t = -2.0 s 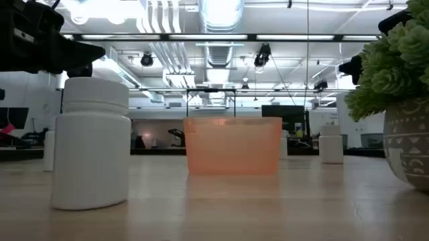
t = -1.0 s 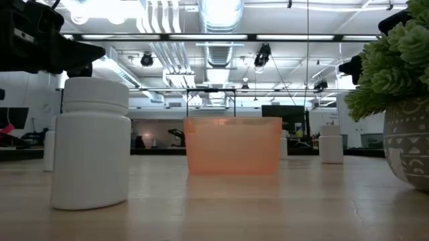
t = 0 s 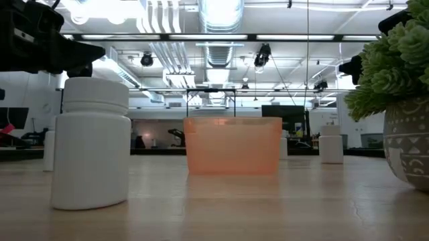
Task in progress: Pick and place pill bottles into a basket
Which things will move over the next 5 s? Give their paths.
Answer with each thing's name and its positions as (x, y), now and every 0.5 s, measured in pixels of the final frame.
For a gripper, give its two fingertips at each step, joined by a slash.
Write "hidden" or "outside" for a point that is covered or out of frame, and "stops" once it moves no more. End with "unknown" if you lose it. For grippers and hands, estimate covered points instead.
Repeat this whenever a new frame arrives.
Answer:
robot's right gripper: (341, 73)/(340, 74) (341, 73)/(340, 74) (341, 73)/(340, 74) (341, 73)/(340, 74) (341, 73)/(340, 74) (341, 73)/(340, 74) (341, 73)/(340, 74) (341, 73)/(340, 74) (341, 73)/(340, 74) (341, 64)/(339, 65) (344, 31)/(342, 34)

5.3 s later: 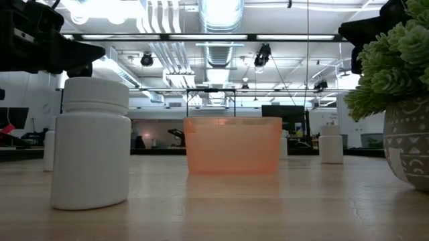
robot's right gripper: (343, 32)/(342, 34) (341, 32)/(339, 34) outside outside outside outside outside outside outside outside outside

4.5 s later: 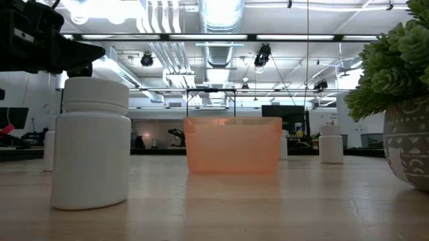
robot's right gripper: outside outside (312, 26)/(311, 27) (315, 56)/(315, 57) (321, 67)/(320, 68) (328, 73)/(321, 79) (329, 87)/(316, 95) (330, 110)/(317, 114) (330, 125)/(316, 129) (327, 130)/(314, 133) (327, 133)/(315, 135)

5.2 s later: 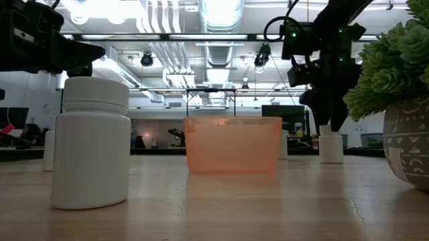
white pill bottle: (331, 145) (331, 145) (326, 130) (321, 115) (309, 97) (294, 78) (280, 60) (261, 56) (253, 85) (256, 114) (256, 120)
robot's right gripper: (327, 136)/(315, 137) (326, 139)/(316, 140) (324, 139)/(318, 140) (319, 113)/(313, 115) (310, 66)/(304, 71) (320, 49)/(313, 56) (285, 46)/(277, 53) (263, 45)/(253, 52) (253, 74)/(243, 79) (253, 102)/(243, 105) (254, 113)/(242, 115)

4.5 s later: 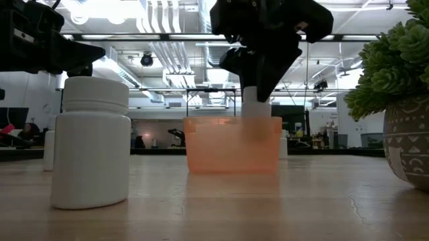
white pill bottle: (256, 114) (256, 120) (255, 127) (257, 139) (255, 142) stops
robot's right gripper: (253, 102)/(243, 105) (254, 113)/(242, 115) (252, 116)/(240, 117) (254, 127)/(242, 127) (255, 127)/(240, 127) (250, 115)/(236, 116) (259, 104)/(244, 107) (266, 102)/(256, 105) (277, 110)/(269, 111) (274, 115)/(268, 115) (273, 119)/(268, 120)

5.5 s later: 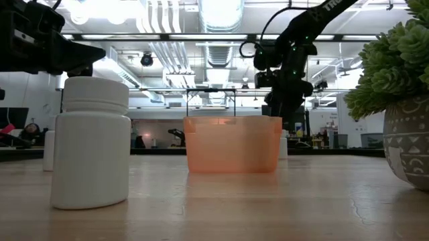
white pill bottle: (279, 145) (279, 145) (279, 145) (278, 137) (274, 119) (267, 99) (255, 98) (247, 104) (245, 129) (243, 143) (243, 144)
robot's right gripper: (276, 125)/(269, 126) (274, 133)/(268, 133) (274, 138)/(270, 139) (277, 134)/(274, 135) (271, 111)/(265, 113) (266, 87)/(259, 90) (255, 83)/(247, 86) (245, 93)/(237, 94) (244, 121)/(236, 121) (243, 139)/(233, 138) (241, 109)/(230, 110)

